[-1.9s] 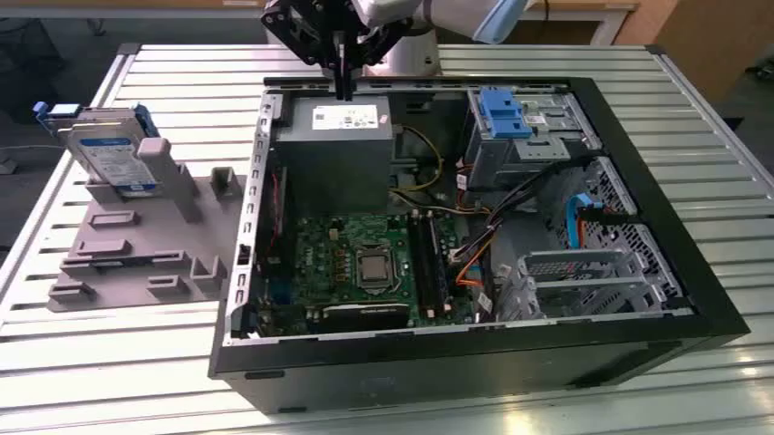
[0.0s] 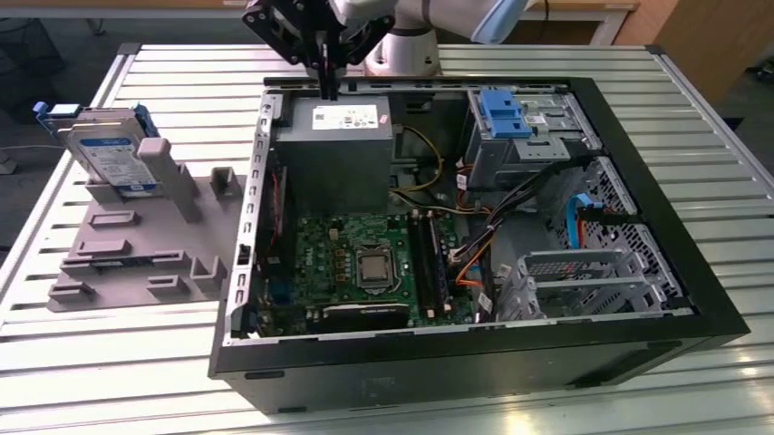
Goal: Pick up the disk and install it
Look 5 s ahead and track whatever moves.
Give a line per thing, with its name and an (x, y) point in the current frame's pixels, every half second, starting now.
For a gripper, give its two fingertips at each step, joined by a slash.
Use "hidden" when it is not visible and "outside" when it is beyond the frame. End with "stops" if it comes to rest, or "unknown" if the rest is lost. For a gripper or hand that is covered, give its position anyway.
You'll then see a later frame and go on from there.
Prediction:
black robot gripper: (325, 99)/(334, 99) (321, 96)/(329, 96) (319, 94)/(328, 94) (319, 94)/(328, 94) (316, 94)/(324, 94) (311, 94)/(320, 94) (306, 94)/(315, 94) (301, 94)/(310, 94) (296, 94)/(305, 94) (293, 95)/(301, 95) (290, 95)/(298, 95)

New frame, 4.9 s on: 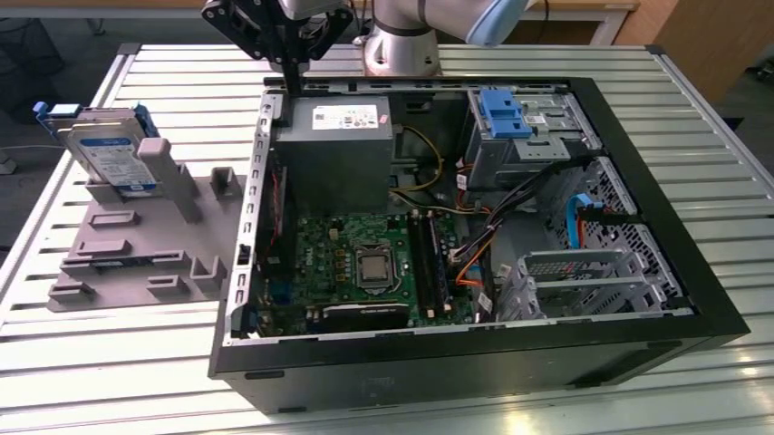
black robot gripper: (290, 95)/(299, 95) (289, 95)/(297, 95) (287, 95)/(296, 95) (286, 95)/(294, 95) (284, 94)/(292, 94) (282, 94)/(291, 94) (281, 94)/(290, 94) (280, 94)/(289, 94) stops

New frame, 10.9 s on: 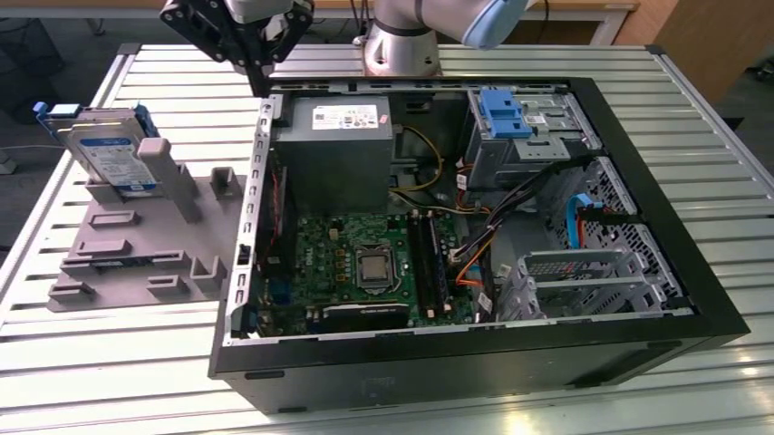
black robot gripper: (258, 97)/(266, 97) (253, 96)/(262, 96) (249, 96)/(258, 96) (243, 95)/(252, 95) (234, 94)/(243, 94) (225, 94)/(234, 94) (217, 93)/(225, 93) (208, 94)/(217, 94) (200, 94)/(208, 94) (192, 94)/(200, 94) (189, 94)/(198, 94)

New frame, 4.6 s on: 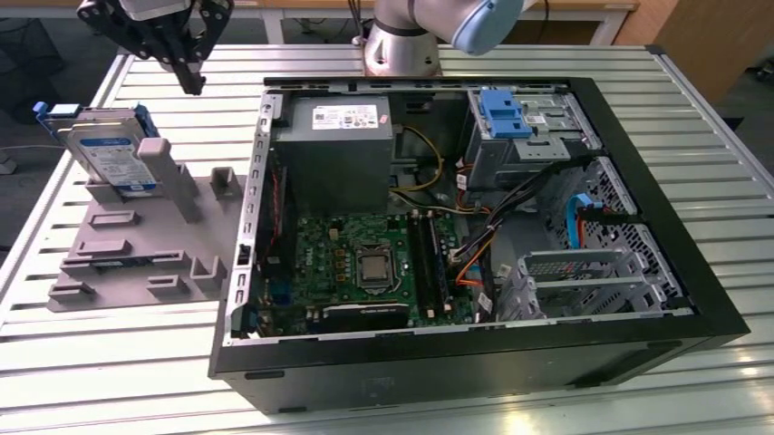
black robot gripper: (190, 94)/(198, 94) (189, 94)/(197, 94) (183, 94)/(191, 94) (175, 94)/(184, 94) (173, 94)/(182, 94) (171, 94)/(180, 94) (169, 94)/(177, 94) (166, 94)/(174, 94) stops

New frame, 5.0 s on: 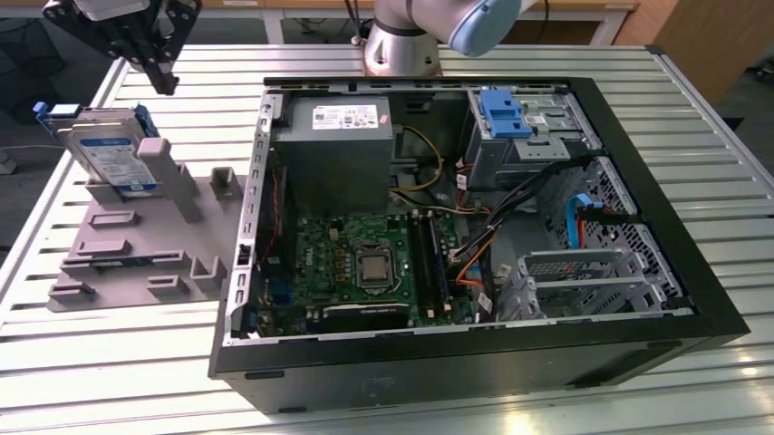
black robot gripper: (161, 94)/(169, 94) (156, 94)/(164, 94) (150, 93)/(159, 93) (145, 92)/(153, 92) (142, 92)/(150, 92) (140, 92)/(149, 92) (139, 93)/(147, 93) (136, 93)/(145, 93) (133, 93)/(141, 93) (129, 93)/(138, 93) (126, 93)/(134, 93)

